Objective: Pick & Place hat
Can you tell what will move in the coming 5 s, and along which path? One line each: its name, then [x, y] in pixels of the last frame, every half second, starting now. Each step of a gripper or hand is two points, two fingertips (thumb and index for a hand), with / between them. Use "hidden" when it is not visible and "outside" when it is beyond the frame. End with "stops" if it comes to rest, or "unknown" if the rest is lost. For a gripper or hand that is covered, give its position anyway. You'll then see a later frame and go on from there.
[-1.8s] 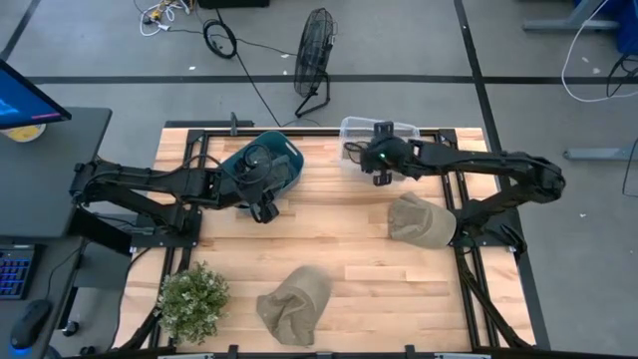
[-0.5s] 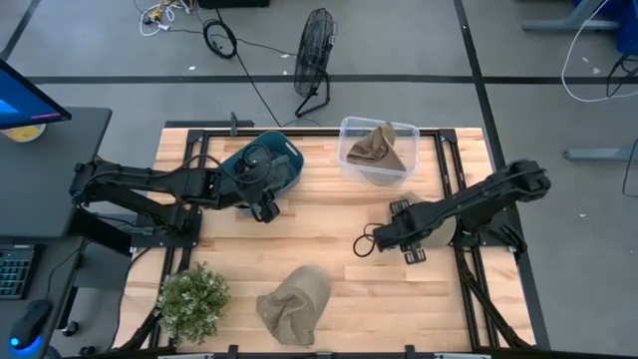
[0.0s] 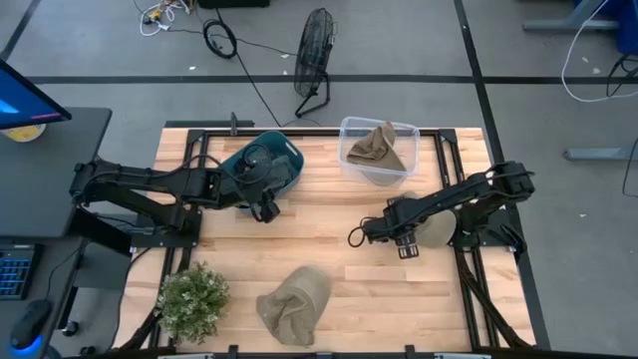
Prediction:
tan baseball cap: [421, 221] [402, 226] [373, 186] [368, 152] [363, 142] [367, 144] [372, 147] stops
robot's left gripper: [276, 178]/[281, 187] [276, 178]/[281, 187] [276, 179]/[281, 187] [276, 179]/[281, 187] [275, 179]/[280, 187] [276, 179]/[280, 187] [276, 179]/[281, 187] [275, 179]/[281, 187] [275, 179]/[281, 187] [281, 195]/[285, 203] [295, 260]/[295, 269]
robot's right gripper: [403, 235]/[401, 225] [388, 237]/[388, 236] [354, 178]/[353, 177] [364, 142]/[364, 142] [350, 144]/[350, 144] [361, 145]/[361, 145] [362, 136]/[361, 136] [372, 153]/[372, 153] [371, 145]/[369, 137] [371, 153]/[369, 139] [357, 231]/[351, 218]

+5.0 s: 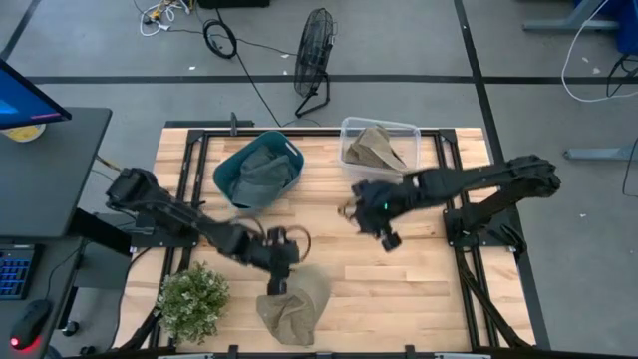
tan baseball cap: [295, 305] [296, 306] [298, 309] [298, 308] [310, 303] [322, 290] [331, 268] [333, 253] [333, 248] stops
robot's left gripper: [295, 260]/[295, 269] [297, 282]/[297, 296] [297, 286]/[296, 301] [294, 288]/[294, 296] [299, 289]/[299, 290] [321, 266]/[321, 267] [330, 245]/[330, 245] [331, 241]/[331, 242] [331, 243]/[331, 244] [324, 240]/[324, 241] [326, 240]/[326, 241]
robot's right gripper: [357, 231]/[351, 218] [350, 265]/[343, 253] [349, 268]/[343, 256] [348, 273]/[340, 261] [343, 275]/[336, 263] [349, 296]/[339, 289] [348, 271]/[339, 262] [347, 262]/[338, 254] [340, 244]/[338, 241] [336, 244]/[333, 238] [330, 235]/[328, 226]

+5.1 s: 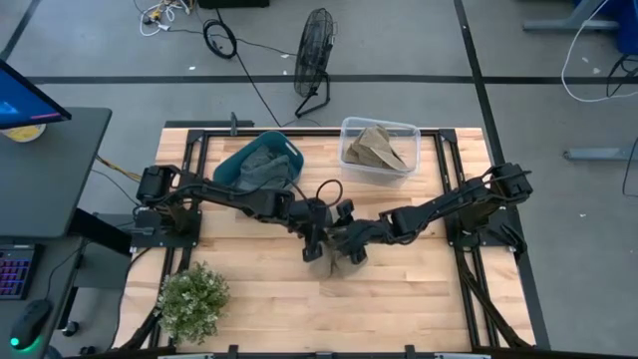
tan baseball cap: [337, 246] [346, 240] [367, 214] [391, 168] [392, 141] [382, 149] [379, 156] [379, 151] stops
robot's left gripper: [326, 242]/[326, 242] [327, 233]/[327, 236] [324, 216]/[327, 227] [324, 213]/[327, 224] [328, 212]/[331, 223] [328, 212]/[331, 223] [328, 212]/[331, 223] [327, 210]/[330, 221] [299, 174]/[303, 186] [259, 177]/[264, 187] [252, 186]/[255, 196]
robot's right gripper: [330, 234]/[328, 225] [333, 229]/[333, 228] [357, 209]/[357, 208] [401, 157]/[401, 157] [384, 131]/[384, 131] [373, 144]/[373, 144] [366, 144]/[365, 142] [376, 136]/[374, 129] [395, 138]/[398, 129] [412, 175]/[411, 168] [401, 192]/[400, 186]

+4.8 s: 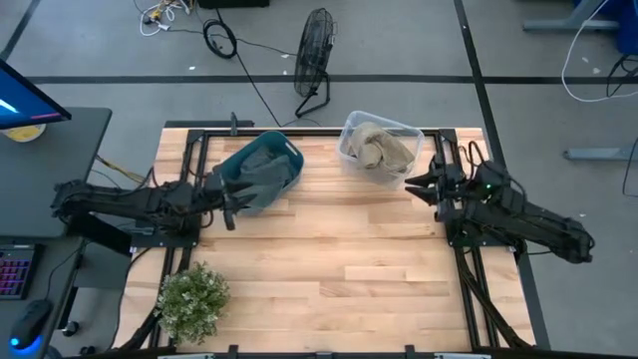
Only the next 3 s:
human hand: outside outside outside outside [0, 329]/[10, 313] [1, 330]/[16, 311] [3, 330]/[25, 308]
robot's left gripper: [254, 184]/[257, 194] [250, 191]/[252, 202] [249, 195]/[250, 206] [250, 200]/[251, 212] stops
robot's right gripper: [405, 187]/[404, 181] [401, 198]/[400, 192] [400, 202]/[399, 195] stops

